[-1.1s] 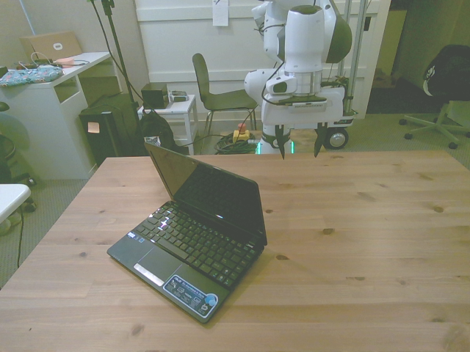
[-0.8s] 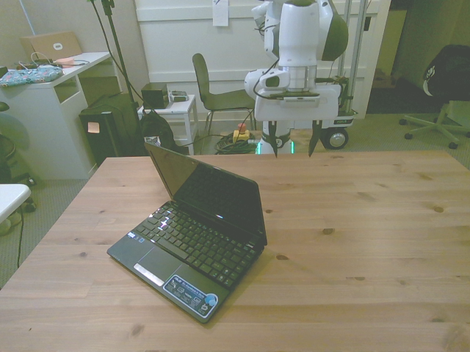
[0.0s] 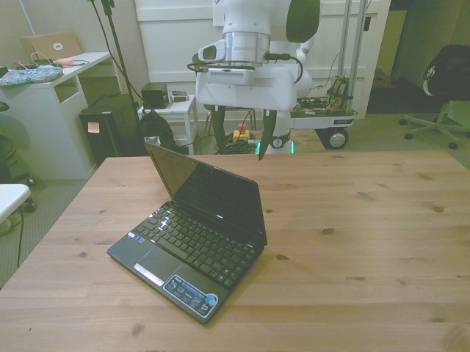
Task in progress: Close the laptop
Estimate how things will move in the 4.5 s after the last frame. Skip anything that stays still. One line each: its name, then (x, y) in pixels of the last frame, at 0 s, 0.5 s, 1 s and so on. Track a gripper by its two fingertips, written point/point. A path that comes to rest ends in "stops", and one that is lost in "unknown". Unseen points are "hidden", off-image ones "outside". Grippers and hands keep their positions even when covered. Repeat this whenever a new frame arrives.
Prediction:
black laptop: (195, 235) (195, 235) (195, 235) (194, 235) (194, 236) (193, 239) (194, 241) (196, 243) (195, 249) (191, 257)
robot gripper: (222, 155)/(260, 161) (193, 151)/(223, 160) (184, 149)/(204, 156) (179, 153)/(187, 155) (159, 155)/(162, 156) (138, 161)/(141, 163) (146, 162)/(149, 164) (154, 163)/(158, 165) (149, 180)/(152, 182) (133, 208)/(137, 209)

